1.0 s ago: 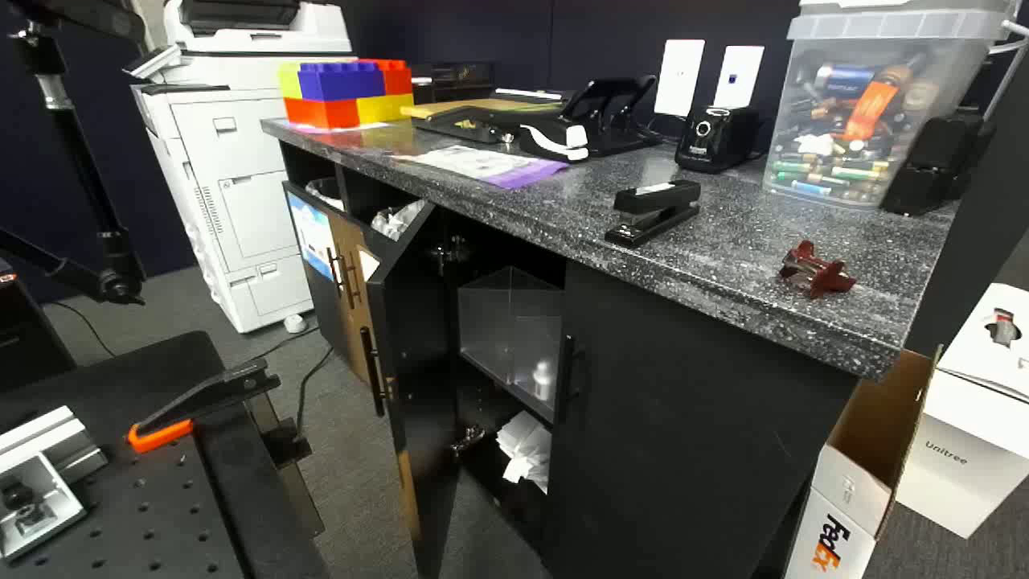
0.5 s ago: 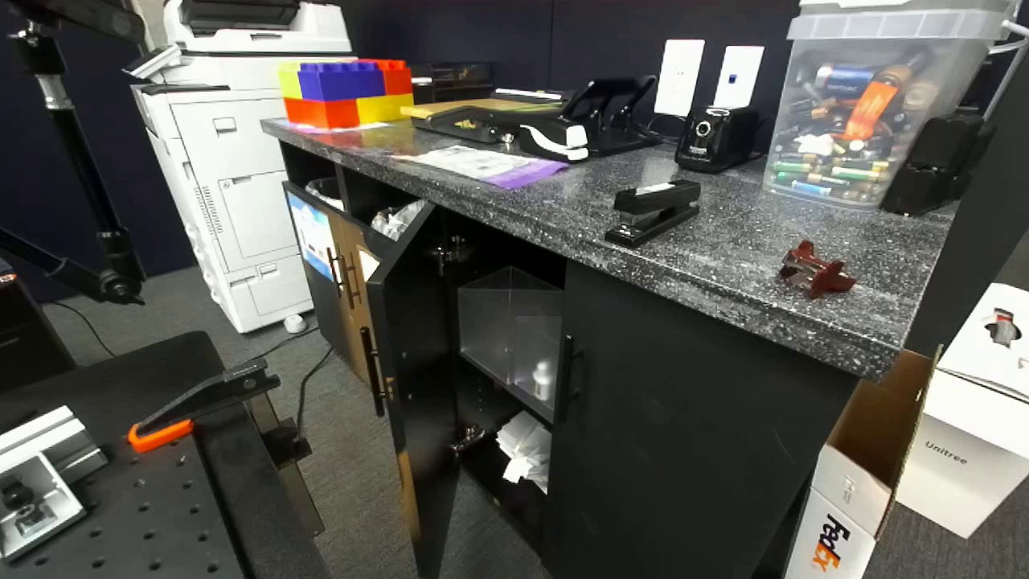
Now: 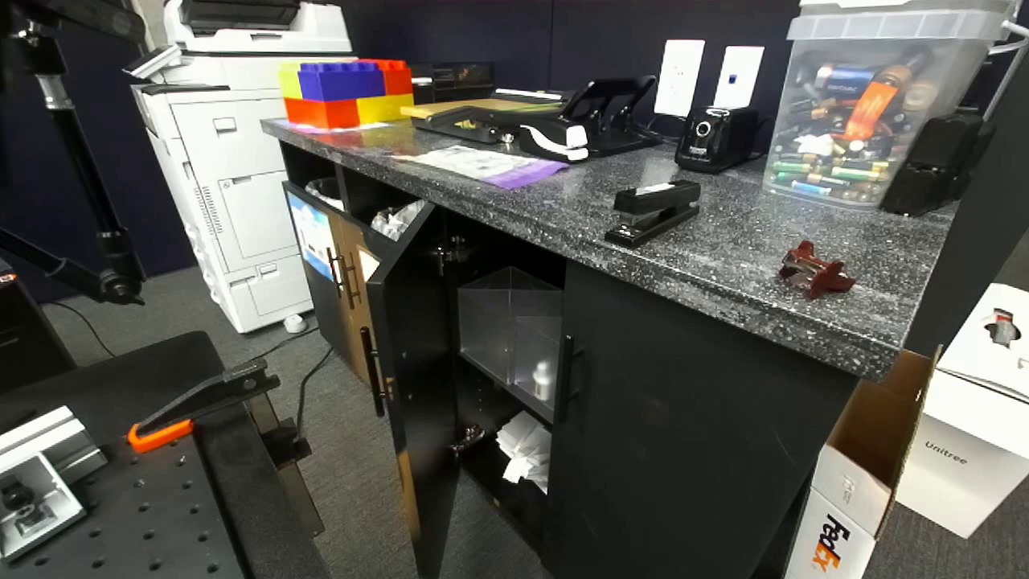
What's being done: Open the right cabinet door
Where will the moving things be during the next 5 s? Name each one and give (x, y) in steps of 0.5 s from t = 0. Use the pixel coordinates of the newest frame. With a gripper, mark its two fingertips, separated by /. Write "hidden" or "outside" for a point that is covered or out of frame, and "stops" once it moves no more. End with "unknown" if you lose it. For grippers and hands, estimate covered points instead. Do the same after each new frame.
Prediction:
glossy black cabinet door: (418, 383) (418, 383) (418, 383) (418, 383) (418, 383) (418, 383) (418, 383) (418, 383) (412, 384) (401, 384) (383, 381)
gripper: outside (408, 356)/(332, 307) (577, 420)/(504, 373) (593, 442)/(537, 406) (595, 440)/(545, 407) (570, 407)/(522, 378) (584, 409)/(535, 384) (604, 410)/(555, 384) (590, 400)/(564, 384) (575, 391)/(569, 386) (557, 412)/(550, 408)

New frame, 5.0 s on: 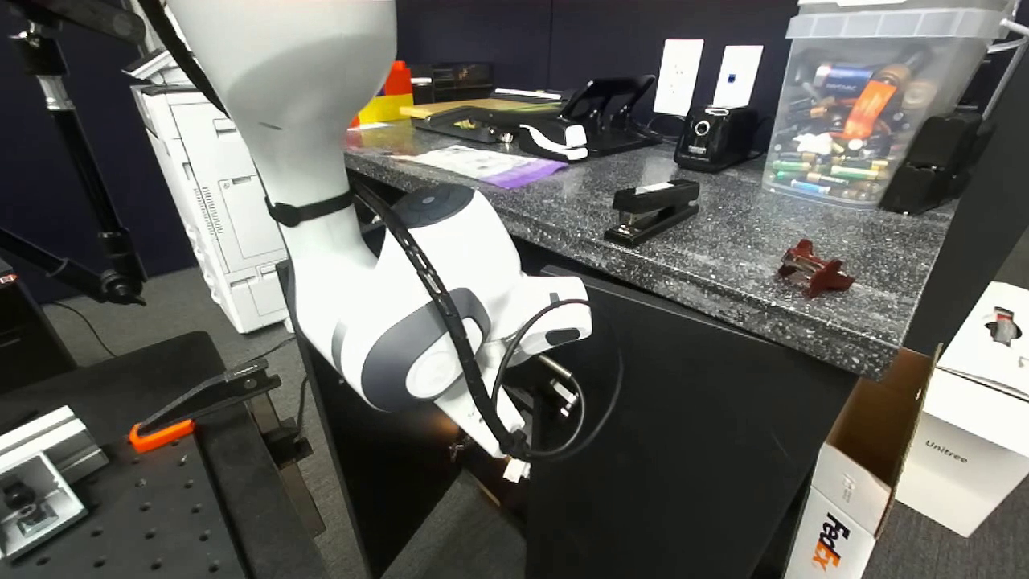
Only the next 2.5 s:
glossy black cabinet door: (383, 381) (369, 373) stops
gripper: (557, 412)/(550, 408) (543, 440)/(535, 435) (540, 449)/(533, 443) (435, 500)/(405, 467) (406, 462)/(362, 415) (418, 414)/(374, 368)

